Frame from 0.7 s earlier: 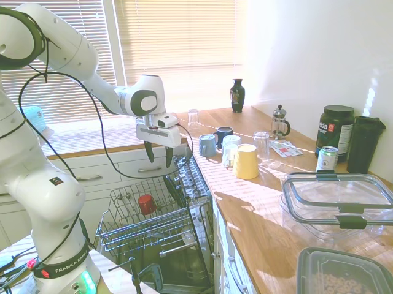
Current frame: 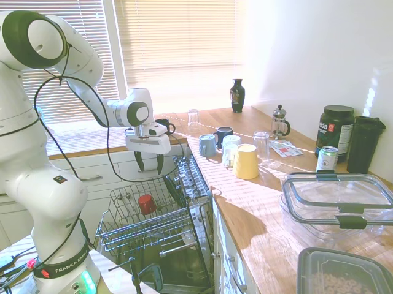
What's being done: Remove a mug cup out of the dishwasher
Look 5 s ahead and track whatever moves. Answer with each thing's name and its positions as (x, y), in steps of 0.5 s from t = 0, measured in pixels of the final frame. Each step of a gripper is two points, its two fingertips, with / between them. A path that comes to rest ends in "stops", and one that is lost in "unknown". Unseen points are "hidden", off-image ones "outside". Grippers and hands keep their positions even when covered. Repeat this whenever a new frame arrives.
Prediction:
red mug: (146, 204) (146, 204) (146, 204) (146, 204) (146, 204) (146, 204) (146, 204) (148, 203) (148, 201) (148, 193) (155, 174)
gripper: (160, 173)/(144, 171) (155, 181)/(139, 181) (155, 186)/(140, 189) (155, 193)/(140, 197) (154, 203)/(140, 207) (155, 207)/(141, 211) (155, 209)/(143, 212) (154, 208)/(149, 210) (153, 208)/(152, 209) (152, 199)/(151, 199) (155, 179)/(155, 179)

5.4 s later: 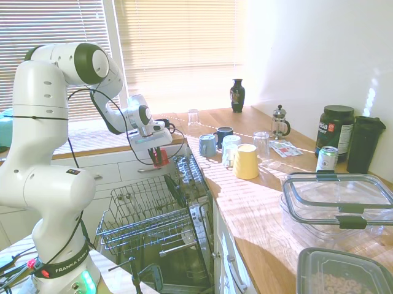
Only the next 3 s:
red mug: (160, 158) (173, 146) (186, 134) (196, 136) (200, 137) stops
gripper: (160, 164)/(159, 164) (170, 146)/(169, 146) (183, 137)/(183, 138) (196, 140)/(195, 140) (198, 143)/(197, 143) (199, 141)/(196, 141) (195, 130)/(187, 130)

